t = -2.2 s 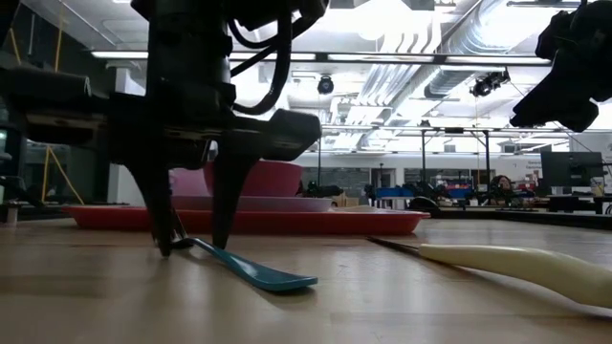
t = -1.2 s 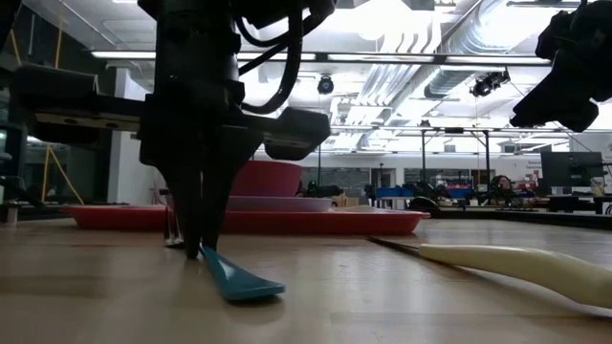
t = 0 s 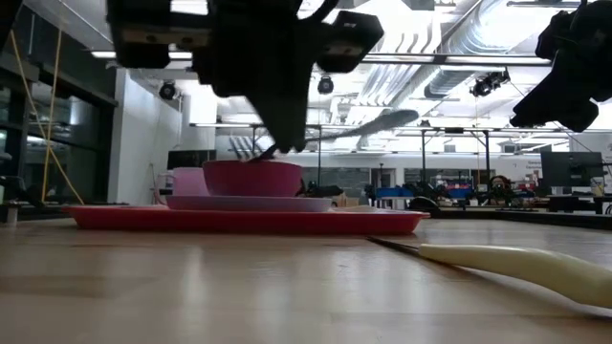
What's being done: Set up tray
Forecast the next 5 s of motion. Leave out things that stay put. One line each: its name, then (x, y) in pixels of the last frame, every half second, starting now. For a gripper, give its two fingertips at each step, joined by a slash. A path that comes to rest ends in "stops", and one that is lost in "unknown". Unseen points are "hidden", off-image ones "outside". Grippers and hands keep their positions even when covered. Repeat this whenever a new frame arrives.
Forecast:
fork with teal handle: (320, 138) (345, 126) (369, 114) (364, 117) (363, 135) (358, 138) (361, 152) (368, 169) (374, 162) (381, 154) (376, 160)
robot's left gripper: (288, 145)/(294, 144) (353, 114)/(357, 113) (361, 114)/(364, 112) (359, 116)/(362, 115) (369, 131)/(371, 129) (355, 139)/(358, 138) (363, 156)/(365, 154) (364, 167)/(366, 165) (369, 162)/(372, 160) (383, 150)/(385, 148) (381, 153)/(383, 151)

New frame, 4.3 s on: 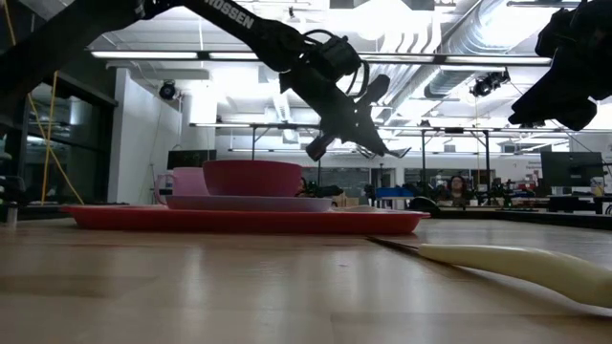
fork with teal handle: (382, 152) (378, 158) (374, 164) (365, 164) (349, 156) (352, 148) (358, 160) (360, 178) (363, 191) (365, 196) (367, 201)
robot's left gripper: (382, 151)/(384, 149) (382, 151)/(384, 149) (382, 152)/(384, 150) (359, 168)/(361, 167) (333, 152)/(336, 151) (342, 151)/(345, 150) (352, 156)/(355, 155) (352, 167)/(355, 166) (357, 182)/(360, 181) (356, 195)/(359, 194) (362, 193)/(365, 192)

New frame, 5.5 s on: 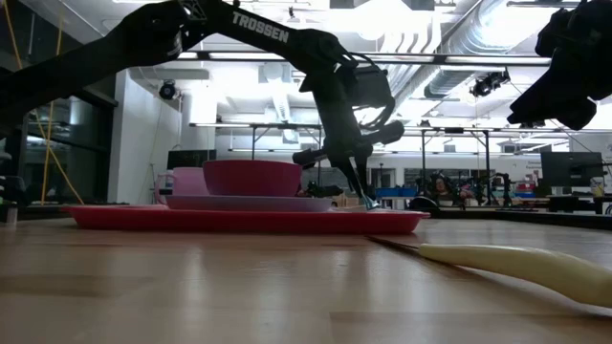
fork with teal handle: (368, 202) (359, 204) (355, 204) (357, 204) (358, 204) (356, 205) (350, 209) stops
robot's left gripper: (360, 193)/(363, 192) (352, 195)/(355, 194) (348, 196)/(351, 195) (352, 195)/(354, 194) (352, 196)/(355, 195) (351, 196)/(354, 196) (341, 199)/(355, 196) (342, 191)/(358, 187) (335, 136)/(350, 131) (297, 90)/(312, 86) (287, 85)/(303, 81)

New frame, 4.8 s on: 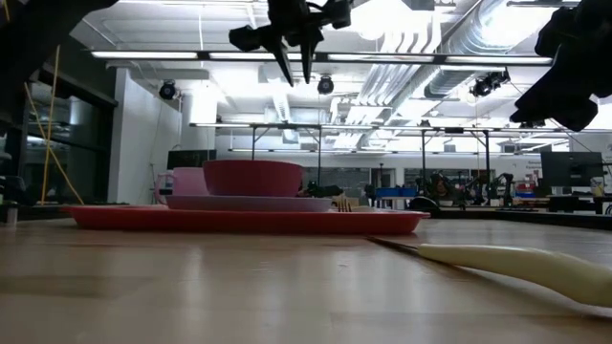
robot's left gripper: (288, 85)/(304, 82) (284, 71)/(300, 68) (259, 48)/(274, 46) (210, 63)/(226, 59) (197, 81)/(211, 79) (184, 84)/(196, 77) (187, 105)/(198, 97) (189, 102)/(199, 94) (161, 89)/(167, 78) (146, 117)/(152, 106) (123, 136)/(129, 124)
robot's right gripper: (516, 109)/(514, 117) (517, 108)/(515, 118) (517, 108)/(516, 118) (513, 98)/(511, 109) (510, 92)/(509, 104) (508, 95)/(507, 106) (499, 96)/(499, 106) (497, 98)/(498, 107) (498, 100)/(499, 109) stops

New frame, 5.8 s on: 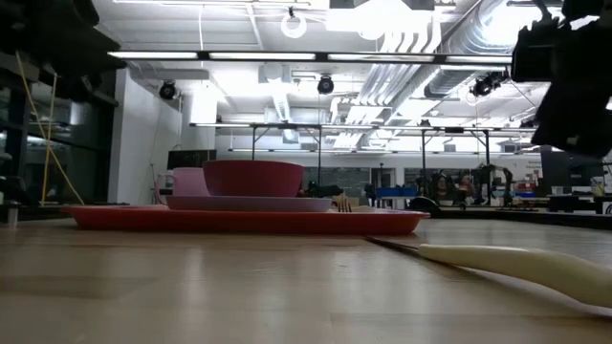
robot's left gripper: (128, 67)/(121, 50) (139, 87)/(130, 70) (136, 95)/(126, 77) (138, 97)/(130, 79) (138, 100)/(130, 82) (136, 105)/(128, 87) (131, 109)/(123, 91) stops
robot's right gripper: (539, 120)/(537, 137) (597, 127)/(592, 150) outside outside outside outside outside outside outside outside outside

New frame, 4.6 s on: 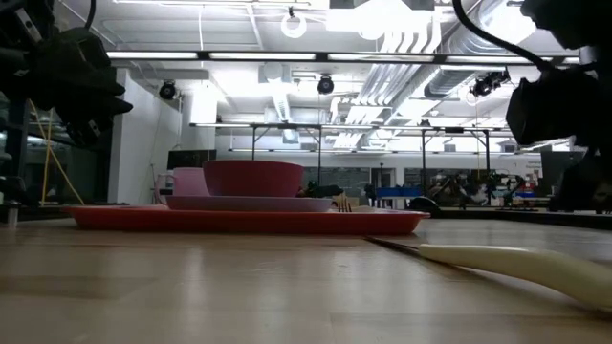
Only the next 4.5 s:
spoon with teal handle: hidden hidden (549, 182) (466, 149) (394, 136) (357, 153) (347, 166) (339, 172) (342, 178) (341, 180)
robot's right gripper: outside (608, 192)/(608, 193) (520, 124)/(520, 124) (451, 96)/(451, 96) (400, 111)/(400, 111) (356, 126)/(356, 126) (342, 132)/(342, 133) (339, 144)/(339, 144) (343, 156)/(343, 156) (339, 163)/(339, 163)

